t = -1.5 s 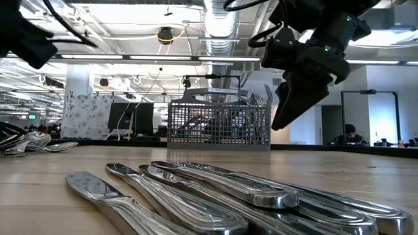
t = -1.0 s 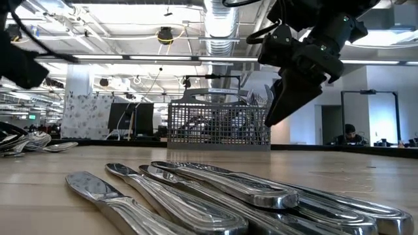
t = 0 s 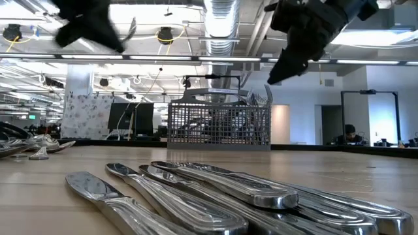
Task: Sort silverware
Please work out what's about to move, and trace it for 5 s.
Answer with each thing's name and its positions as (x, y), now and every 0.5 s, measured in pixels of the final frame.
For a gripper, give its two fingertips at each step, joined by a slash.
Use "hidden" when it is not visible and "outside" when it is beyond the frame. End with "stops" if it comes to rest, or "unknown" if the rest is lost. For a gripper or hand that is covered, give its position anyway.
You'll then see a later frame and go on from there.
silver spoon: (123, 44) (148, 64) (174, 83) (183, 102) (187, 117) stops
silver spoon: (7, 151) (7, 151) (7, 151) (7, 151) (7, 151) (7, 151) (7, 151) (7, 151) (7, 151) (5, 150) (65, 101)
robot's left gripper: (125, 49)/(125, 49) (174, 36)/(174, 36) (183, 76)/(184, 76) (177, 66)/(180, 66) (164, 60)/(168, 59) (167, 56)/(171, 54) (165, 58)/(167, 56) (132, 76)/(134, 74) outside outside outside
robot's right gripper: (271, 76)/(269, 81) (265, 75)/(265, 80) (268, 78)/(269, 84) (277, 87)/(277, 91) (290, 72)/(291, 77) (311, 64)/(310, 70) (324, 81)/(321, 86) stops

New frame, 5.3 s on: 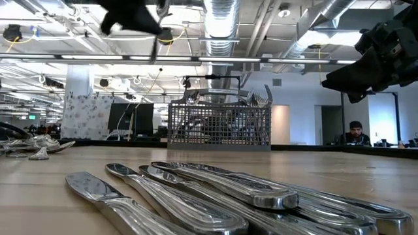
silver spoon: (158, 31) (176, 61) (179, 103) (179, 119) stops
silver spoon: (44, 149) (44, 149) (44, 149) (44, 149) (44, 149) (44, 149) (42, 149) (44, 149) (79, 129) (141, 66) (172, 65)
robot's left gripper: (162, 31)/(162, 31) (181, 66)/(181, 66) (179, 86)/(182, 86) (120, 87)/(124, 85) (37, 121)/(45, 119) (51, 128)/(62, 124) (40, 144)/(55, 141) (47, 154)/(57, 152) (89, 130)/(90, 130) (167, 57)/(167, 57) (176, 63)/(177, 63)

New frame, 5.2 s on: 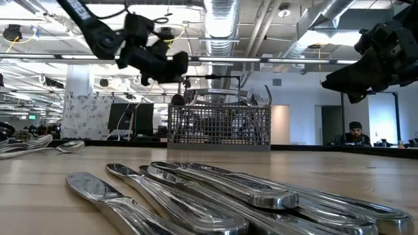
silver spoon: (180, 84) (184, 117) stops
silver spoon: (46, 149) (46, 149) (46, 149) (65, 140) (112, 117) (159, 94) (187, 100) (189, 116) stops
robot's left gripper: (183, 79)/(183, 79) (174, 83)/(179, 83) (77, 92)/(84, 90) (53, 141)/(62, 139) (82, 146)/(83, 146) (188, 35)/(188, 34) (192, 91)/(193, 91) (162, 78)/(167, 77) (84, 76)/(90, 75) outside (17, 118)/(11, 116)

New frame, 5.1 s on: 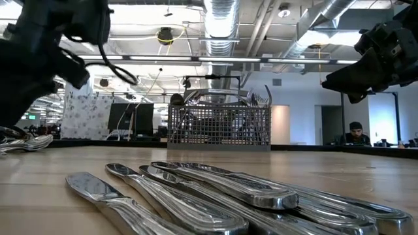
silver spoon: hidden hidden (29, 159) (34, 161) (34, 161) (34, 161) hidden hidden hidden (24, 164) (69, 161)
silver spoon: (21, 143) (27, 144) (34, 145) stops
silver spoon: (22, 146) (26, 146) (33, 146) stops
robot's left gripper: (8, 123)/outside outside (91, 143)/(83, 142) (12, 134)/(5, 130) outside outside outside outside outside outside (89, 154)/(93, 156)

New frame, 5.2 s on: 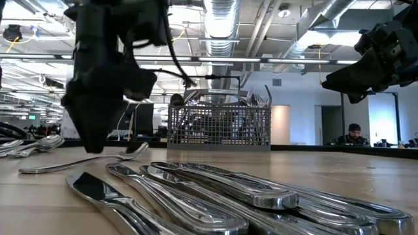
silver spoon: (88, 159) (88, 159) (95, 156) (127, 138) (159, 121) (182, 112) (180, 118) stops
silver spoon: (34, 145) (34, 145) (34, 145) (34, 145) (34, 145) (34, 145) (34, 145) (34, 145) (41, 145) (77, 126) (136, 82)
silver spoon: (33, 146) (33, 146) (33, 146) (33, 146) (33, 146) (33, 146) (33, 146) (33, 146) (41, 147) (46, 146) (47, 146)
robot's left gripper: (95, 148)/(100, 148) (115, 144)/(124, 142) (124, 149)/(125, 149) (195, 55)/(195, 55) (194, 74)/(194, 74) (176, 77)/(182, 75) (76, 88)/(86, 87) (29, 143)/(40, 143) (43, 146)/(49, 147) (82, 127)/(82, 127) (176, 68)/(176, 68)

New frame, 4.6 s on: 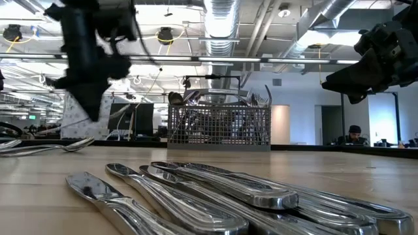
silver spoon: (85, 121) (148, 73) (181, 77) (185, 116) stops
silver spoon: (47, 146) (47, 146) (47, 146) (47, 146) (47, 146) (47, 146) (50, 143) (67, 130) (176, 38) (178, 84) (179, 118)
robot's left gripper: (99, 118)/(99, 118) (180, 56)/(180, 56) (184, 73)/(184, 73) (173, 82)/(179, 81) (85, 96)/(93, 91) (43, 132)/(50, 132) (43, 145)/(48, 146) (74, 128)/(74, 127) (178, 39)/(178, 39) (180, 79)/(180, 79) (172, 75)/(177, 73)

